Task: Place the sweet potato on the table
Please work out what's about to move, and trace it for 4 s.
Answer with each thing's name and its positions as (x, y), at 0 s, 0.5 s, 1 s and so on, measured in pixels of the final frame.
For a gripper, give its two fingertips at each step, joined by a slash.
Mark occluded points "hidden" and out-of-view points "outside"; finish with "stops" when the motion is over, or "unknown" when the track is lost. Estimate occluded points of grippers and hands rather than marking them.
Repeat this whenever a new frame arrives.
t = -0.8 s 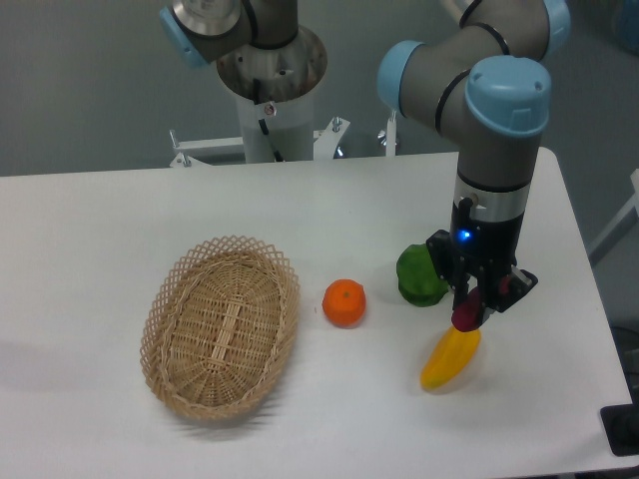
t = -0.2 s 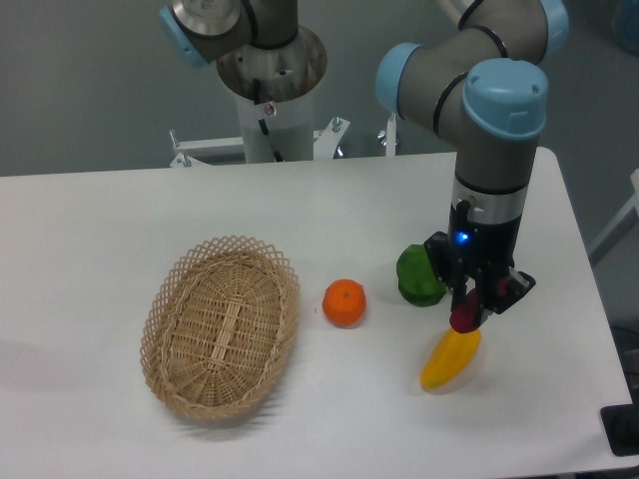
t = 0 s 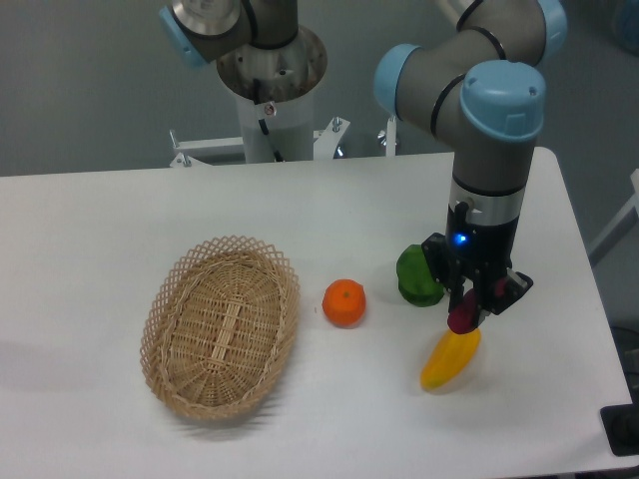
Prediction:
purple sweet potato: (479, 303) (446, 327) (391, 379) (370, 380) (348, 380) (346, 384) stops
gripper: (477, 322)/(457, 310) (447, 340)/(427, 329) (388, 402)/(368, 395) (360, 402)/(342, 396) (349, 397)/(332, 390) (353, 399)/(323, 387) (387, 411)/(332, 392) (482, 394)/(416, 380) (556, 313)/(493, 287)

